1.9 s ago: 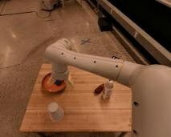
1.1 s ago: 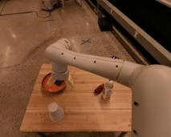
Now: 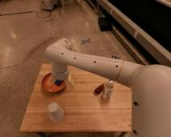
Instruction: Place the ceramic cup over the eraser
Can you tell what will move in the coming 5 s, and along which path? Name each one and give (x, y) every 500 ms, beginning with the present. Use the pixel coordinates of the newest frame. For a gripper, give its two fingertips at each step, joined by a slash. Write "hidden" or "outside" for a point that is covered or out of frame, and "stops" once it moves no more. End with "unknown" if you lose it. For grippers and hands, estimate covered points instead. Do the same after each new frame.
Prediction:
white ceramic cup: (56, 112) (56, 112) (56, 112) (56, 112) (56, 112) (56, 112) (55, 112) (54, 110) (56, 100) (63, 86) (77, 76)
robot's right gripper: (69, 88)/(48, 86) (69, 87)/(48, 87) (67, 93)/(45, 95) (61, 102)/(39, 105) (61, 106)/(39, 109) (61, 108)/(40, 112) (57, 110)/(44, 112) (51, 108)/(49, 109) (52, 97)/(51, 97) (60, 83)/(58, 82) (74, 73)/(73, 73)

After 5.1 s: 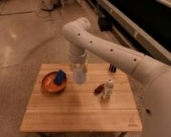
white ceramic cup: (80, 75) (85, 72) (92, 71) (99, 71) (105, 68) (111, 64) (116, 59) (118, 55) (117, 54) (117, 55) (116, 57)
robot's right gripper: (77, 72)/(76, 71) (83, 70)/(82, 70) (83, 70)/(82, 70) (94, 68)/(93, 68) (103, 66)/(102, 65) (109, 61)/(108, 61) (113, 57)/(112, 56) (116, 52)/(115, 52) (116, 51)/(115, 51) (116, 52)/(115, 51) (116, 56)/(112, 54)

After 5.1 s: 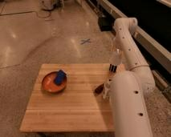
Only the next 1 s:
white ceramic cup: (116, 58) (114, 62) (111, 66)
robot's right gripper: (116, 57)/(111, 54) (119, 63)/(106, 55) (117, 65)/(104, 57)

